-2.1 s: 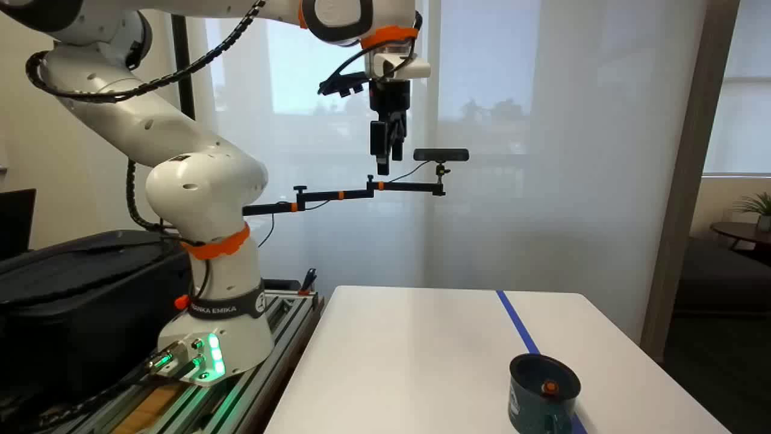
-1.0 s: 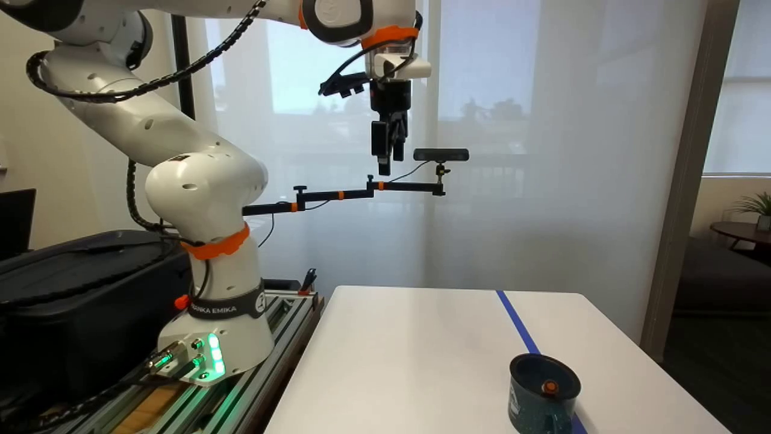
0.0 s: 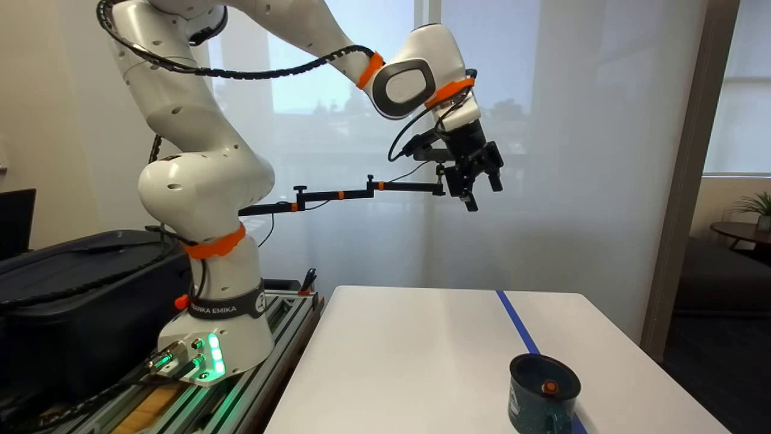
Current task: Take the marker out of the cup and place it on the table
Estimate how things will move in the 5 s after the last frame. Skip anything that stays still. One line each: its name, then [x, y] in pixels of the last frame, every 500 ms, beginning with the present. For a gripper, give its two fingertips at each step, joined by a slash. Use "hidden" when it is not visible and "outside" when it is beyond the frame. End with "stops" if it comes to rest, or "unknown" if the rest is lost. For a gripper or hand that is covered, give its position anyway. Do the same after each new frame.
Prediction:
gripper: [476, 212]/[499, 193] [501, 225]/[536, 205] [509, 246]/[556, 228] [507, 269]/[561, 256] [510, 288]/[567, 280] [506, 300]/[566, 296] [498, 309]/[558, 308] [499, 317]/[560, 317] [503, 317]/[565, 316] [496, 322]/[557, 323] [490, 328]/[549, 330]

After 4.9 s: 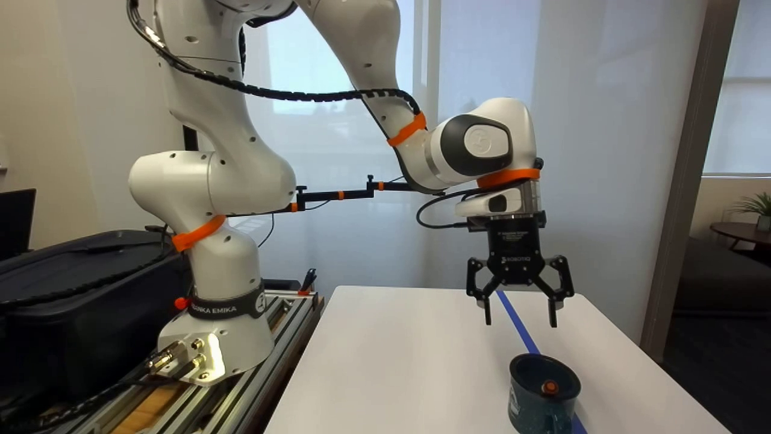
gripper: [491, 327]/[551, 328] [495, 332]/[554, 334] [514, 344]/[574, 345] [524, 364]/[585, 367] [530, 362]/[589, 364] [534, 362]/[595, 363] [536, 369]/[591, 371] [533, 375]/[571, 378] [533, 372]/[563, 374] [533, 376]/[560, 377] [536, 385]/[563, 387]

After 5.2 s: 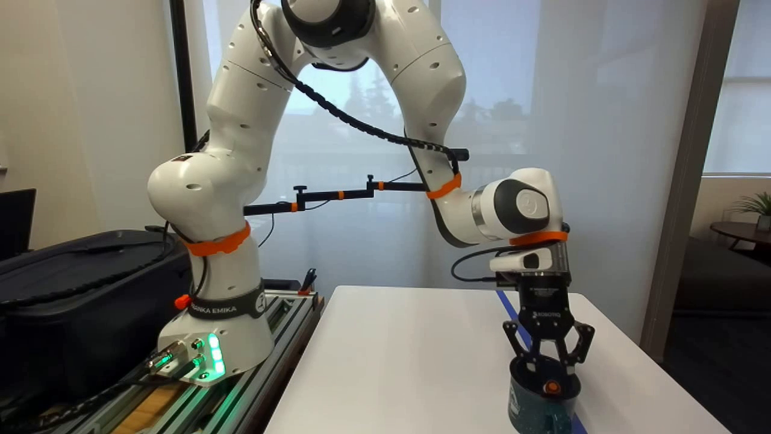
marker with orange-brown cap: [548, 398] [554, 392] [556, 358] [535, 320] [489, 309] [456, 331] [445, 356] [446, 378] [463, 405] [498, 413] [512, 415]
gripper: [541, 388]/[566, 390] [550, 389]/[563, 390] [552, 358]/[564, 358] [533, 316]/[544, 315] [485, 309]/[495, 308] [452, 331]/[461, 331] [440, 355]/[450, 355] [440, 372]/[451, 372] [432, 382]/[462, 379] [419, 355]/[469, 348] [431, 324]/[484, 315]

